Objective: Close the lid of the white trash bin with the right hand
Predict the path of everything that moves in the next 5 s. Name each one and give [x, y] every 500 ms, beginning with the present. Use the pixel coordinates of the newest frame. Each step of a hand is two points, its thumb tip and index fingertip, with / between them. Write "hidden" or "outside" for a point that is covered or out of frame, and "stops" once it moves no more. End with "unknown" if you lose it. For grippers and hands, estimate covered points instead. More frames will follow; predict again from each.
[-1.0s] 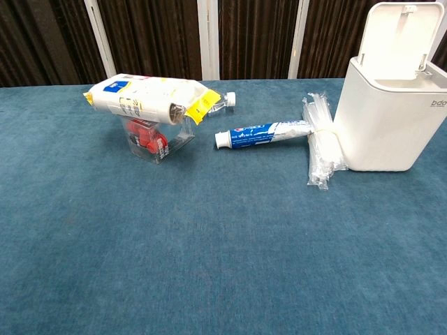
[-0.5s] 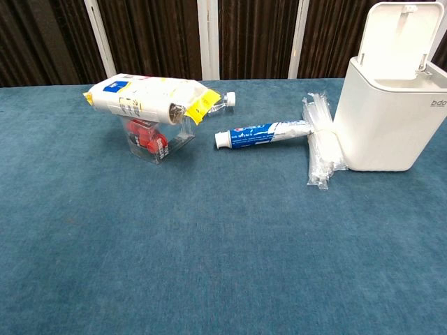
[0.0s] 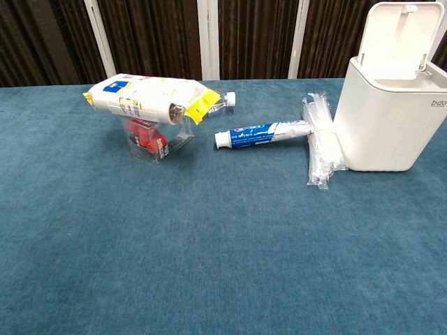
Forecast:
white trash bin lid: [400, 40] [400, 40] [400, 40] [398, 40] [396, 42] [403, 40] [403, 42] [404, 51] [403, 63] [400, 70] [399, 73]
right hand: outside outside outside [434, 14]/[423, 5] [426, 23]/[412, 11] [436, 16]/[419, 8] [443, 13]/[415, 15] [446, 28]/[414, 35] [445, 53]/[413, 60] [444, 74]/[410, 74] [444, 85]/[409, 82]

